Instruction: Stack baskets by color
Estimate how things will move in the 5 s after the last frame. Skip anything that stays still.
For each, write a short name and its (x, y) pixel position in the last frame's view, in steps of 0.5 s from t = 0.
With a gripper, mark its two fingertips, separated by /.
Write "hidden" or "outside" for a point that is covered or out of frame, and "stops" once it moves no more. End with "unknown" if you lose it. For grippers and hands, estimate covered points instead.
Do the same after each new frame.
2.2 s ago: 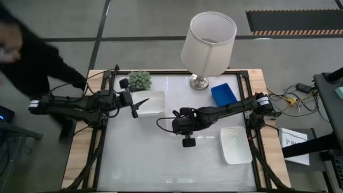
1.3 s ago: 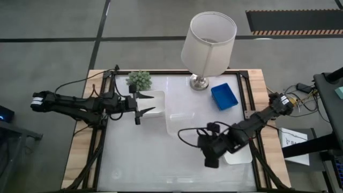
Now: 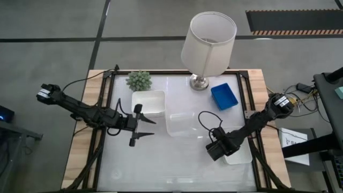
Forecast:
white plastic basket: (235, 145) (234, 144) (219, 134) (204, 124) (187, 114) (165, 104) (151, 97) (150, 97) stops
robot's left gripper: (156, 124)/(154, 133) (155, 123)/(154, 133) (152, 122)/(151, 132) (143, 118)/(142, 127) (139, 116)/(137, 125) (135, 114)/(133, 123) (133, 113)/(132, 122) (134, 113)/(132, 122) (134, 113)/(132, 123) (142, 110)/(142, 119) (153, 117)/(153, 126)
robot's right gripper: (219, 146)/(222, 144) (218, 146)/(218, 146) (222, 141)/(222, 141) (204, 140)/(204, 140) (180, 129)/(180, 129) (159, 114)/(159, 114) (149, 109)/(149, 109) (149, 109)/(149, 109) (148, 110)/(147, 104) (163, 124)/(163, 120) (179, 139)/(178, 134)

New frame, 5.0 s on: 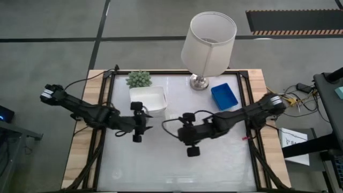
robot's left gripper: (153, 117)/(153, 126) (156, 108)/(156, 116) (152, 107)/(153, 113) (152, 110)/(152, 110) (152, 107)/(152, 107) (150, 109)/(150, 109) (151, 110)/(151, 110) (152, 109)/(152, 111) (157, 109)/(157, 115) (153, 109)/(154, 112) (146, 108)/(146, 111)
robot's right gripper: (179, 139)/(178, 134) (189, 142)/(189, 137) (194, 140)/(193, 136) (194, 140)/(193, 136) (193, 141)/(192, 137) (192, 141)/(192, 137) (192, 141)/(192, 137) (192, 141)/(191, 137) (192, 142)/(191, 138) (197, 136)/(196, 132) (206, 130)/(206, 126)

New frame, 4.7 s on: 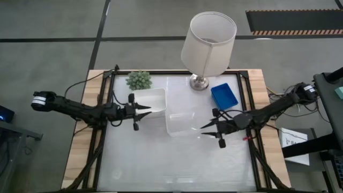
robot's left gripper: (151, 108)/(151, 111) (142, 108)/(143, 111) (139, 109)/(139, 113) (137, 111)/(137, 114) (137, 112)/(138, 115) stops
robot's right gripper: (201, 133)/(200, 129) (210, 128)/(209, 124) (214, 124)/(214, 120) (215, 120)/(215, 116) (218, 118)/(218, 114) (219, 115)/(220, 112) (218, 114)/(219, 110) stops

